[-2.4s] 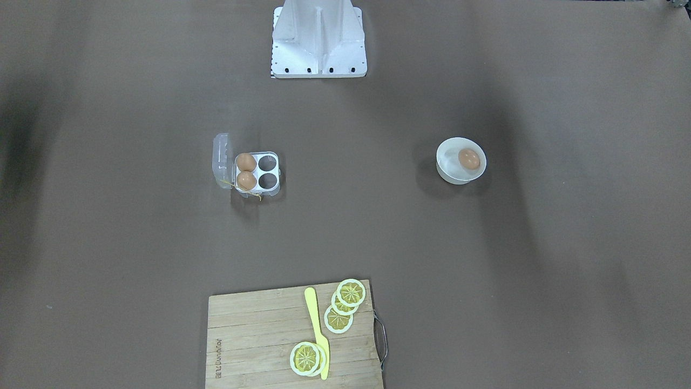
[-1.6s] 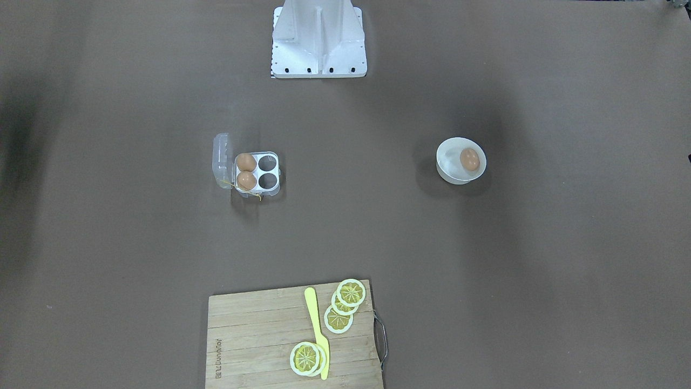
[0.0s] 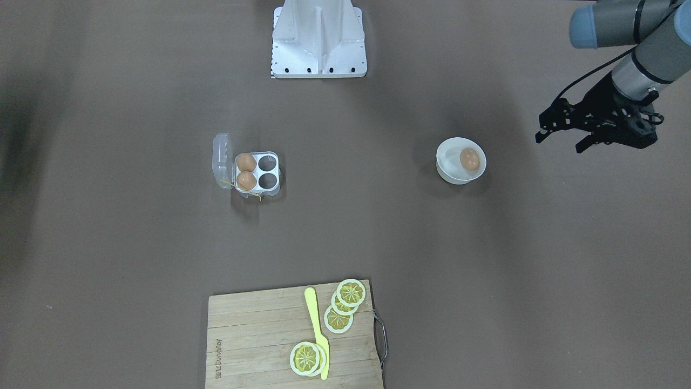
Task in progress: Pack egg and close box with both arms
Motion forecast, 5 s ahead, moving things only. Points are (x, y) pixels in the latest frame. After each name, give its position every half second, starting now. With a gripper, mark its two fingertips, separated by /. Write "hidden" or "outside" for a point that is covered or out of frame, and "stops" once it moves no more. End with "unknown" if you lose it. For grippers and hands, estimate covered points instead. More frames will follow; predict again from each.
robot's left gripper: (554, 147)/(517, 142) (525, 147)/(490, 142) (497, 155)/(465, 149) (490, 159)/(461, 154) (485, 160)/(457, 156) (481, 160)/(454, 155) (480, 160)/(454, 155) stops

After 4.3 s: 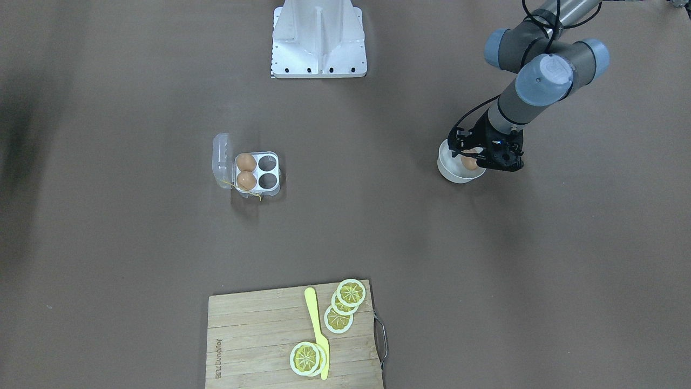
brown egg: (471, 159) (468, 157) (465, 155) (462, 153) stops

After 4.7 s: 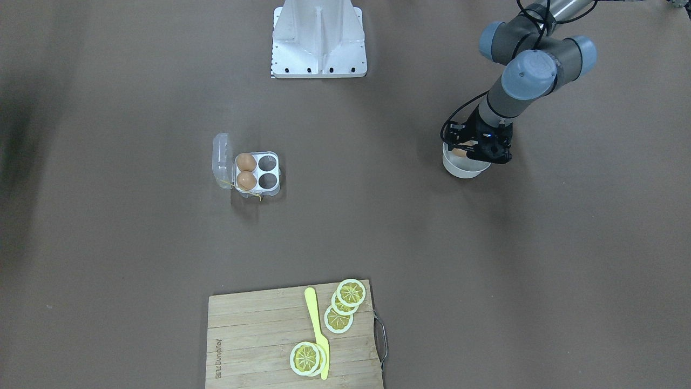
brown egg: (462, 148) (458, 150) (453, 152) (449, 154) (425, 165) (398, 176) (368, 180) (334, 179) (304, 180) (282, 183) (273, 185)
robot's left gripper: (473, 152)/(451, 148) (472, 152)/(450, 148) (473, 152)/(450, 148) (463, 158)/(439, 152) (448, 168)/(422, 160) (415, 176)/(388, 169) (377, 194)/(352, 186) (341, 189)/(315, 181) (315, 184)/(289, 176) (294, 191)/(267, 184) (283, 191)/(257, 184)

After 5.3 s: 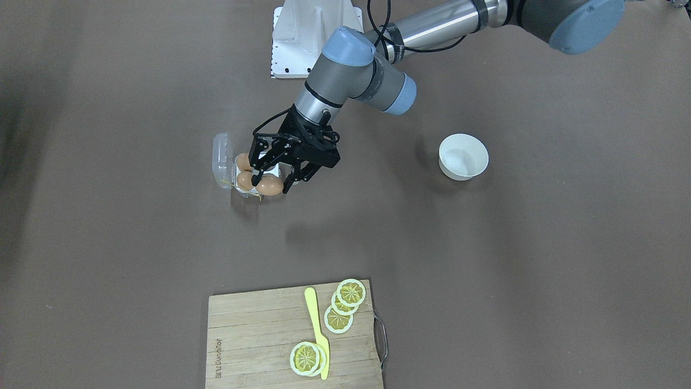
brown egg: (269, 186) (267, 180) (265, 174) (264, 170) (266, 176) stops
robot's left gripper: (279, 187)/(253, 180) (278, 182)/(253, 174) (276, 178)/(251, 171) (275, 174)/(249, 165) (277, 172)/(247, 162) (277, 168)/(248, 157) (319, 167)/(288, 156) (400, 165)/(367, 154) (506, 171)/(474, 159) (569, 168)/(537, 155) (600, 163)/(568, 150)
robot's right gripper: outside outside outside outside outside outside outside outside (77, 169)/(56, 180) (137, 167)/(117, 180) (175, 164)/(158, 179)

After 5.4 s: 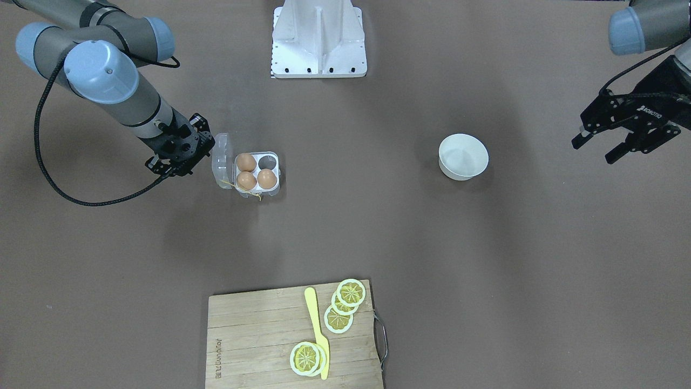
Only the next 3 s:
robot's left gripper: (605, 161)/(574, 147) (610, 160)/(579, 146) (613, 160)/(581, 146) (633, 167)/(601, 154) (660, 177)/(628, 167) outside/(661, 164) outside/(671, 164)
robot's right gripper: (200, 156)/(184, 172) (228, 147)/(212, 164) (232, 145)/(208, 168) (162, 163)/(120, 189) (80, 176)/(25, 193) (14, 196)/outside outside

